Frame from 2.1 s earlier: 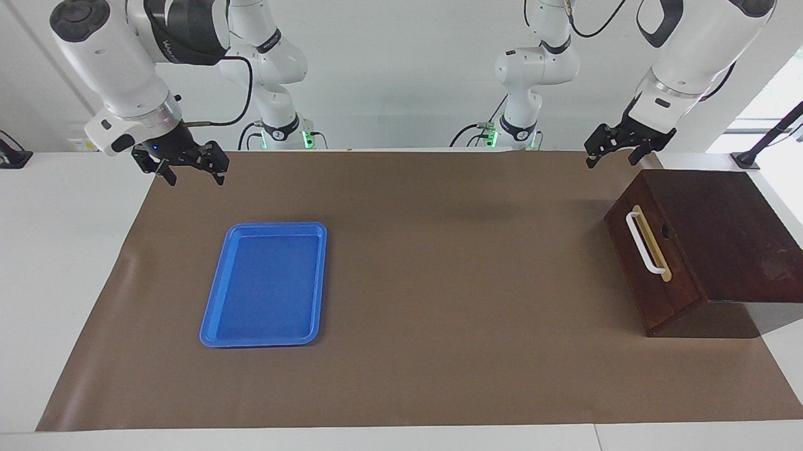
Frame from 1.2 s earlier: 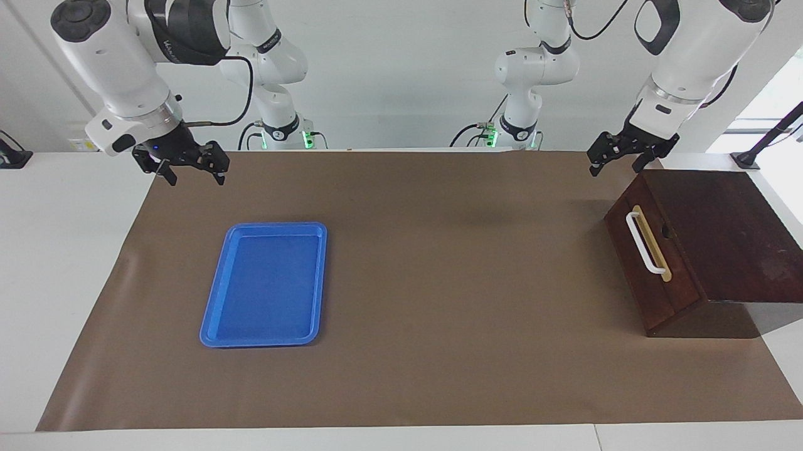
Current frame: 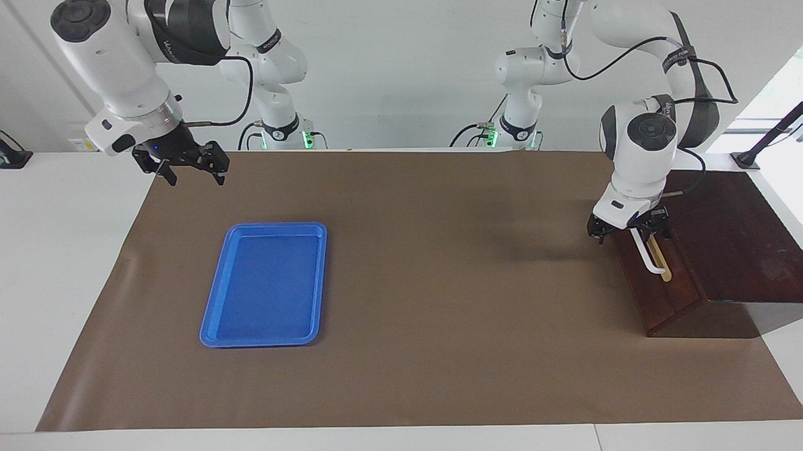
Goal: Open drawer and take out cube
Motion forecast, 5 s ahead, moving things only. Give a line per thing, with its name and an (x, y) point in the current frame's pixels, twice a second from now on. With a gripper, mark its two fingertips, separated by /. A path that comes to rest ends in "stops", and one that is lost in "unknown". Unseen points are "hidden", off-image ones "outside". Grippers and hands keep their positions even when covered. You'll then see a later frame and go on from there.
wooden drawer with white handle: (698, 252) (698, 252) (698, 252) (686, 252) (654, 252) (647, 252) stops
yellow cube: hidden hidden hidden (660, 234) (629, 234) (622, 236) stops
robot's left gripper: (603, 242)/(644, 238) (603, 247)/(643, 244) (607, 257)/(647, 255) (585, 264)/(626, 265) (554, 267)/(594, 267) (549, 270)/(588, 269) (551, 270)/(592, 269) (551, 262)/(594, 259) (576, 253)/(614, 239) (636, 259)/(644, 227) (658, 261)/(640, 228)
robot's right gripper: (176, 182)/(220, 182) (176, 182)/(220, 182) (169, 182)/(213, 182) (160, 184)/(201, 192) (206, 201)/(229, 223) (251, 210)/(261, 239) (282, 210)/(287, 242) (306, 215)/(306, 250) (356, 229)/(361, 264) (372, 231)/(378, 265) (366, 234)/(373, 268)

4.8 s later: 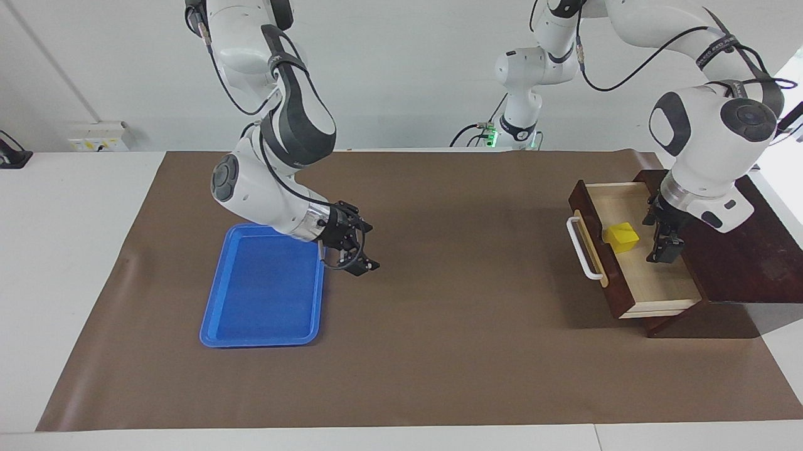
yellow cube: (621, 237) (621, 237) (621, 237) (621, 237) (621, 238) (615, 232) (563, 230) (480, 234) (462, 239) (447, 243) (447, 244)
robot's left gripper: (654, 259)/(648, 225) (663, 258)/(638, 228) (646, 251)/(622, 222) (639, 249)/(616, 220) (637, 247)/(619, 231) (648, 244)/(629, 228) (574, 238)/(561, 220) (488, 244)/(482, 225) (461, 253)/(455, 233) stops
robot's right gripper: (370, 232)/(377, 266) (362, 237)/(367, 271) (367, 241)/(370, 276) (375, 237)/(378, 272) (383, 233)/(388, 267) (380, 234)/(385, 269) (371, 237)/(374, 273) (369, 237)/(373, 271) (384, 238)/(391, 269) (408, 233)/(415, 263) (417, 234)/(424, 265)

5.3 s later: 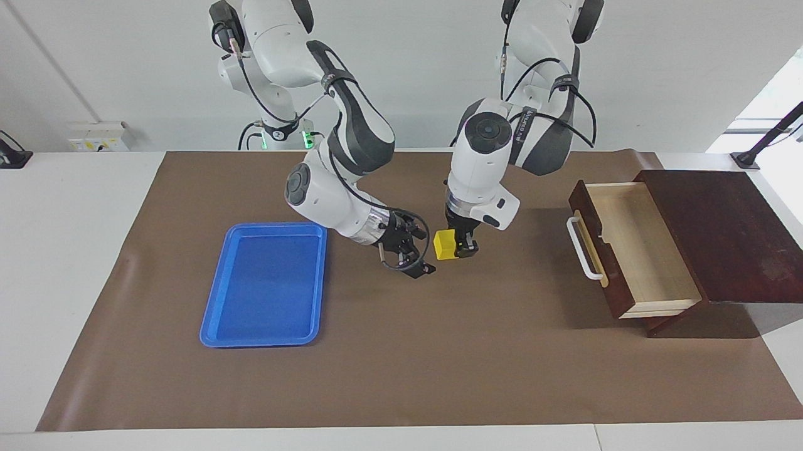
wooden drawer with white handle: (646, 252) (646, 252) (646, 252) (646, 252) (646, 252) (646, 252) (646, 252) (646, 252) (648, 252) (663, 252) (692, 252)
yellow cube: (447, 244) (447, 245) (447, 246) (447, 246) (447, 247) (448, 249) (447, 252) (440, 256) (382, 267) (295, 287) (281, 302)
robot's left gripper: (459, 255)/(452, 236) (459, 255)/(452, 236) (459, 256)/(452, 237) (459, 256)/(452, 237) (459, 258)/(453, 239) (461, 259)/(454, 239) (489, 266)/(475, 233) (552, 275)/(539, 240) (599, 277)/(585, 242) (628, 276)/(614, 241) (672, 273)/(657, 240)
robot's right gripper: (426, 239)/(433, 271) (434, 237)/(441, 268) (434, 237)/(441, 268) (440, 236)/(446, 265) (442, 241)/(446, 262) (444, 243)/(447, 262) (447, 245)/(451, 265) (425, 253)/(427, 274) (328, 266)/(327, 288) (283, 281)/(278, 302) (284, 296)/(278, 317)

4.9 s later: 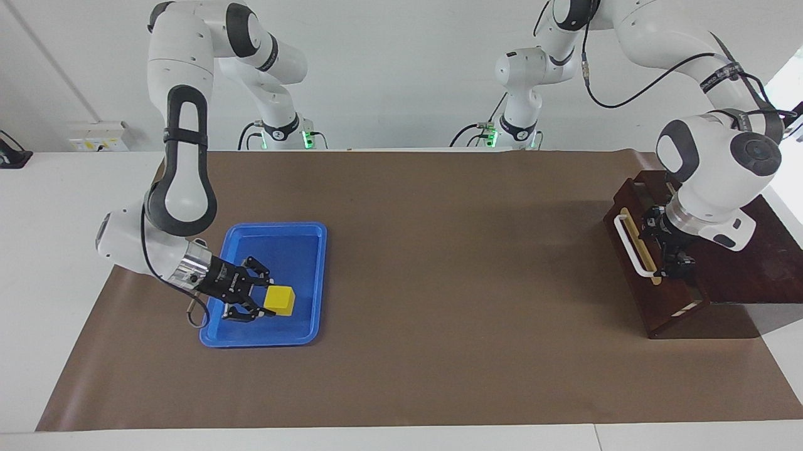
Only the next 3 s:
robot's left gripper: (662, 274)/(646, 240) (672, 273)/(657, 239) (651, 244)/(646, 210) (618, 207)/(637, 182) (600, 189)/(634, 176) (596, 171)/(635, 165) (599, 174)/(638, 168)
robot's right gripper: (281, 293)/(275, 314) (287, 299)/(283, 320) (289, 301)/(285, 321) (287, 295)/(282, 325) (277, 276)/(270, 309) (255, 237)/(250, 269) (229, 185)/(249, 207)

